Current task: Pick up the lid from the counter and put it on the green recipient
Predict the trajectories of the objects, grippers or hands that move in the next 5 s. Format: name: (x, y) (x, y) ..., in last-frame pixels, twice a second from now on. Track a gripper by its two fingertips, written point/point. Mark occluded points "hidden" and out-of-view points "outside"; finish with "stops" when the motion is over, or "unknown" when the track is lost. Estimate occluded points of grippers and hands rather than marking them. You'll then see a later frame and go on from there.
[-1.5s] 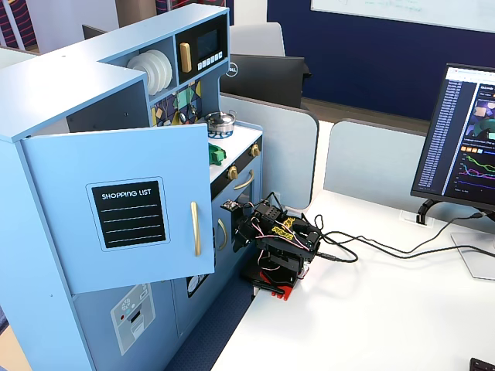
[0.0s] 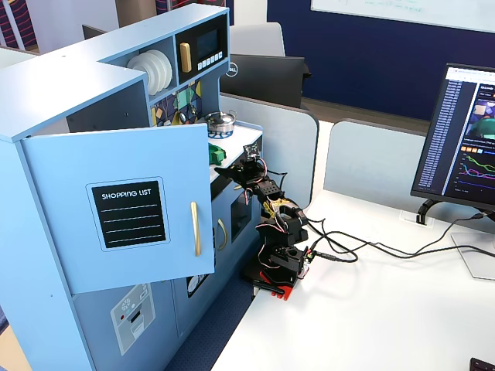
green lid with handle: (201, 148) (201, 148) (200, 147) (198, 144) (195, 136) (187, 127) (173, 132) hidden hidden hidden hidden
black robot gripper: (214, 169)/(217, 169) (210, 168)/(215, 166) (209, 162)/(220, 156) (208, 156)/(214, 152) (207, 147)/(212, 144) (199, 137)/(204, 134) (188, 142)/(193, 139) (185, 151)/(191, 148) (183, 160)/(188, 157) (182, 160)/(191, 155) (181, 160)/(193, 152)

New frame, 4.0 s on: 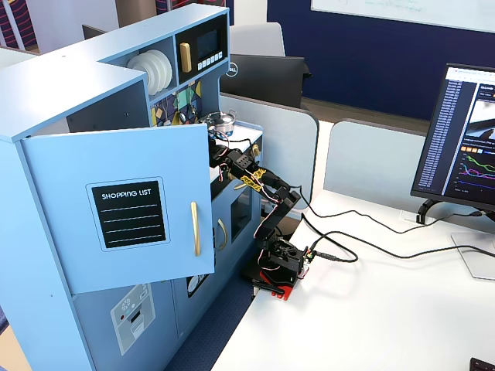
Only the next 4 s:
black robot gripper: (183, 160)/(188, 157) (182, 160)/(191, 155) (181, 160)/(193, 152) (181, 160)/(193, 152) (186, 148)/(199, 141) (202, 158)/(210, 152) (224, 197)/(228, 195) (231, 237)/(233, 237) (233, 253)/(234, 253)

